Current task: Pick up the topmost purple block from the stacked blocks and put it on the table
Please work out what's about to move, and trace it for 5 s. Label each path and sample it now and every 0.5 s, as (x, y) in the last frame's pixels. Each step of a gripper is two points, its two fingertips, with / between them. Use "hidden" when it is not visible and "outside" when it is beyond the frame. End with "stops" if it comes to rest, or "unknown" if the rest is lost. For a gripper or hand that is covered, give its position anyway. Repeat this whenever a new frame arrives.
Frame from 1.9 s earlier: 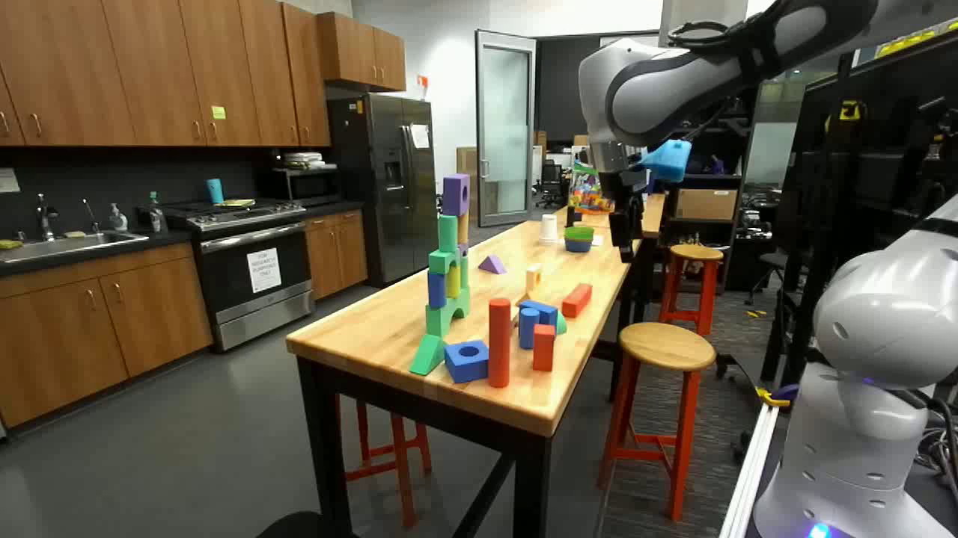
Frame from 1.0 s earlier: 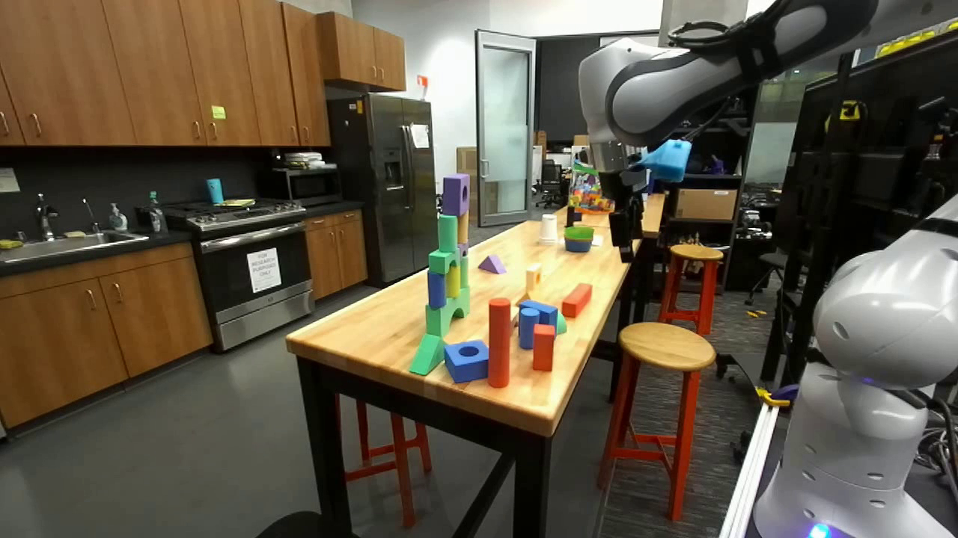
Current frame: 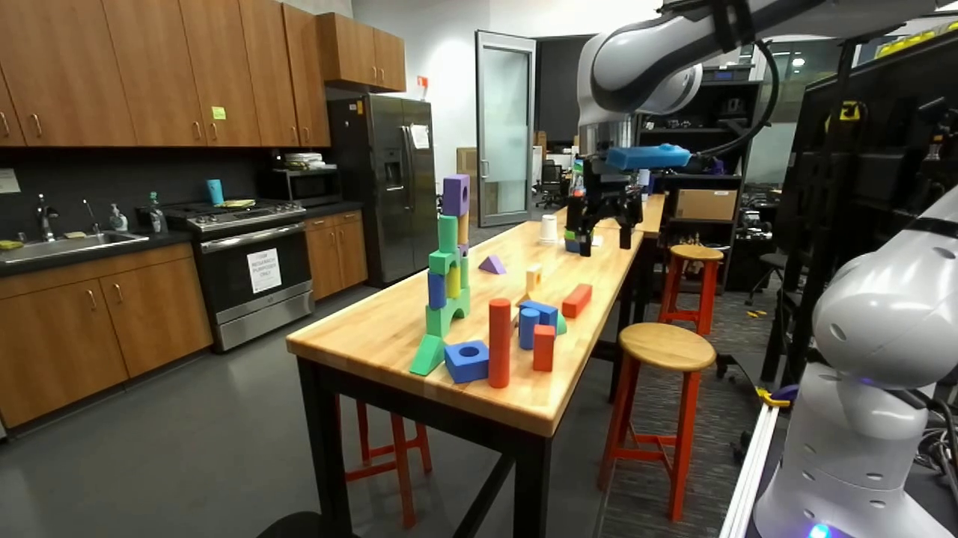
gripper: (622, 251)/(586, 258) (615, 252)/(573, 253) (594, 250)/(545, 240) (585, 245)/(537, 232) (566, 203)/(519, 189) (563, 176)/(516, 173) (560, 177)/(514, 175) (553, 177)/(508, 175) (535, 146)/(490, 141) (510, 143)/(466, 140) (495, 150)/(450, 144)

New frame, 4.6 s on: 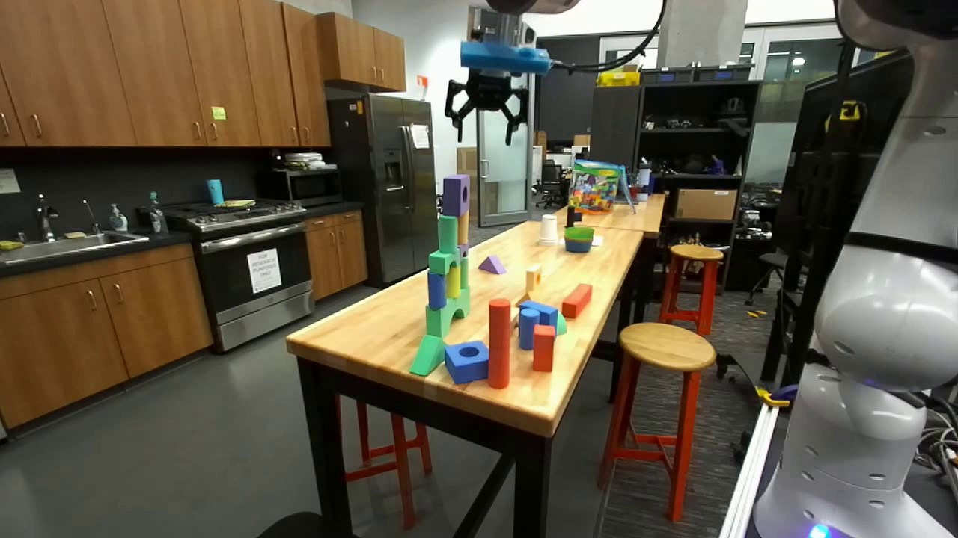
gripper: (506, 145)/(461, 142) (492, 149)/(447, 142) (486, 146)/(441, 137) (484, 151)/(440, 142) (465, 164)/(423, 151) (477, 166)/(437, 159) (481, 162)/(439, 158) (479, 168)/(438, 164) (481, 173)/(442, 170) (474, 178)/(436, 174) (468, 184)/(432, 178)

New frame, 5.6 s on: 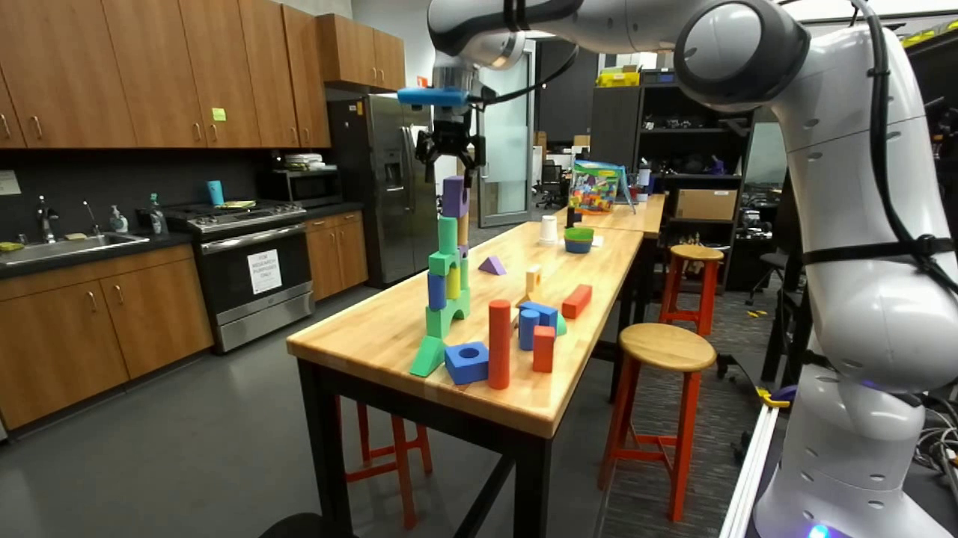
purple block with hole: (455, 196) (452, 196) (449, 193) (448, 190) (451, 180) (458, 165) (486, 191) (515, 219) (518, 223) (516, 232) (520, 242)
small green arch block: (443, 262) (443, 262) (447, 262) (463, 299) (473, 327) stops
gripper: (466, 188)/(431, 183) (463, 191)/(433, 186) (456, 191)/(441, 189) (455, 188)/(440, 186) (454, 183)/(439, 180) (465, 163)/(448, 161) (500, 177)/(483, 177) (527, 221)/(510, 221) (528, 221)/(511, 222) (521, 229)/(505, 231) (529, 235)/(518, 241)

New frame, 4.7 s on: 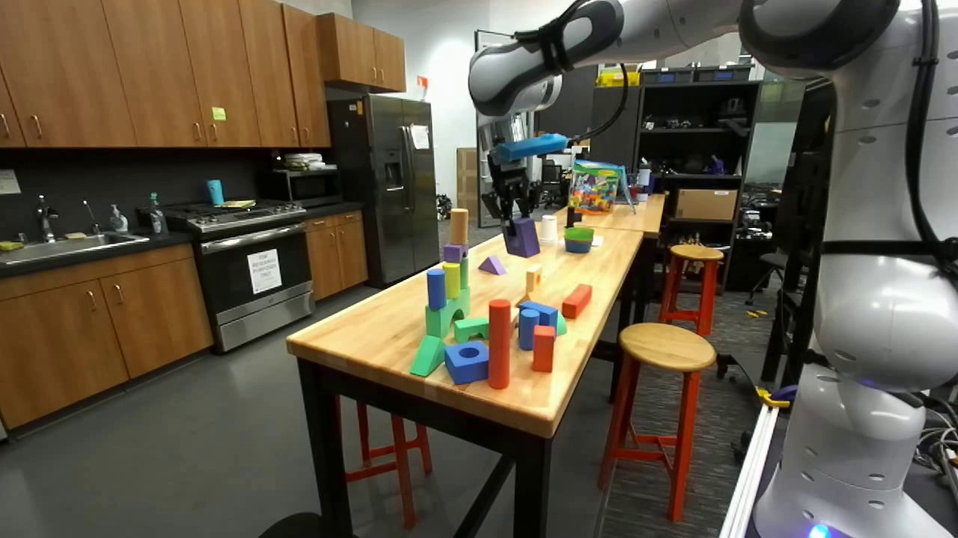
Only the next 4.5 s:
purple block with hole: (521, 238) (519, 246) (517, 265) (514, 282) (512, 288) (517, 291) stops
gripper: (527, 232)/(513, 237) (524, 242)/(513, 247) (522, 262)/(511, 266) (520, 277)/(509, 281) (518, 283)/(507, 288) stops

